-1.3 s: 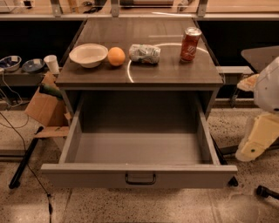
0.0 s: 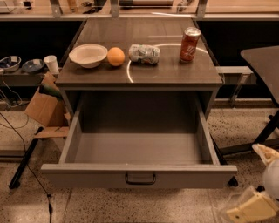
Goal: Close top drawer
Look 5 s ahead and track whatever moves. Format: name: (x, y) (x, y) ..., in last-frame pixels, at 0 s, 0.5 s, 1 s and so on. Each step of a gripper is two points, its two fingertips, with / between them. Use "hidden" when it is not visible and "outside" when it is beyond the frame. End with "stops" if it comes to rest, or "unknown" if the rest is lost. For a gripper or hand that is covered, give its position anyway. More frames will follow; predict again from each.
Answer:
gray drawer with black handle: (139, 139) (139, 139) (139, 139) (139, 139) (139, 139) (139, 139) (139, 138) (139, 137) (139, 135) (139, 132) (139, 128)
robot gripper with yellow fingers: (253, 146)/(225, 212) (248, 153)/(217, 215) (243, 161)/(210, 217) (237, 170)/(201, 220) (219, 183)/(193, 214) (201, 193)/(191, 201) (194, 187)/(189, 190) (190, 178)/(186, 181) (187, 172)/(184, 175) (185, 168)/(183, 171) (184, 163)/(181, 166)

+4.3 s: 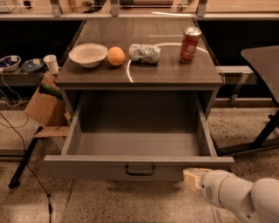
gray drawer with black handle: (139, 133) (139, 130) (139, 127) (139, 125) (139, 122) (139, 120) (139, 117) (139, 113) (139, 110) (139, 106) (139, 103)
robot gripper with yellow fingers: (186, 169)/(183, 172) (184, 165)/(181, 167) (181, 160)/(178, 162) (177, 154)/(174, 157) (177, 152)/(174, 154) (173, 146)/(170, 149) (170, 142)/(168, 145) (167, 136)/(164, 138) (163, 130)/(160, 132) (160, 124)/(157, 127) (157, 120)/(155, 122)

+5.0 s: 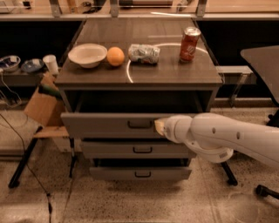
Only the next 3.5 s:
gray drawer with black handle: (139, 103) (140, 101) (140, 100) stops
robot gripper with yellow fingers: (157, 120)/(155, 122) (157, 117)/(154, 120) (157, 116)/(154, 118) (156, 114)/(153, 116) stops

